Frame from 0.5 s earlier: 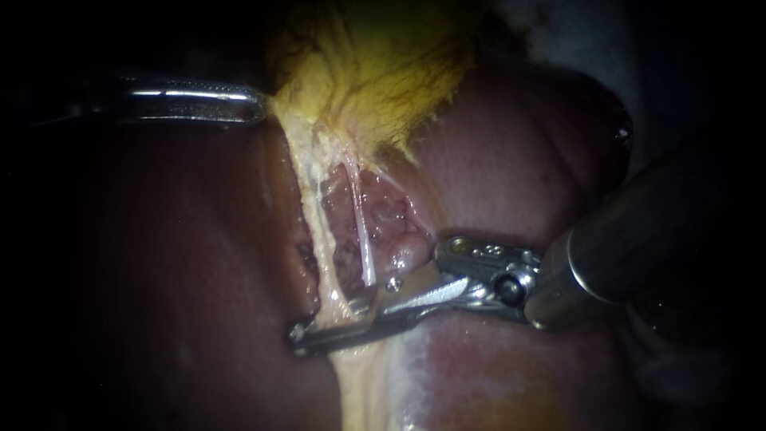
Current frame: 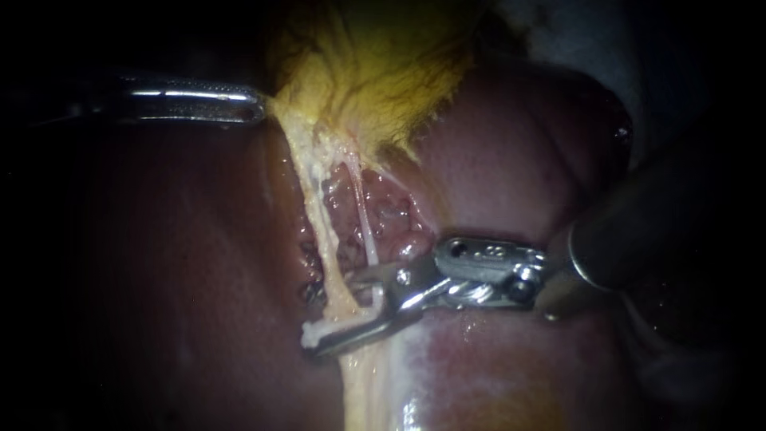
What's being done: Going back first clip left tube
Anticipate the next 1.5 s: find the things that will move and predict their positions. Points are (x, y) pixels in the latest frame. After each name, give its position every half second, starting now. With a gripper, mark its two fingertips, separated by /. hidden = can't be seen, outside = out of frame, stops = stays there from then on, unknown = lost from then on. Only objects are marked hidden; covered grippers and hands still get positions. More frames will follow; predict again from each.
yellow gallbladder with tubes: (363, 81) (363, 81) (366, 82) (378, 86)
left gripper: (268, 98)/(266, 115) (267, 98)/(264, 115) (275, 102)/(272, 119) (306, 119)/(303, 133)
right gripper: (304, 293)/(311, 353) (395, 250)/(405, 328) (452, 221)/(459, 306) (461, 218)/(467, 304)

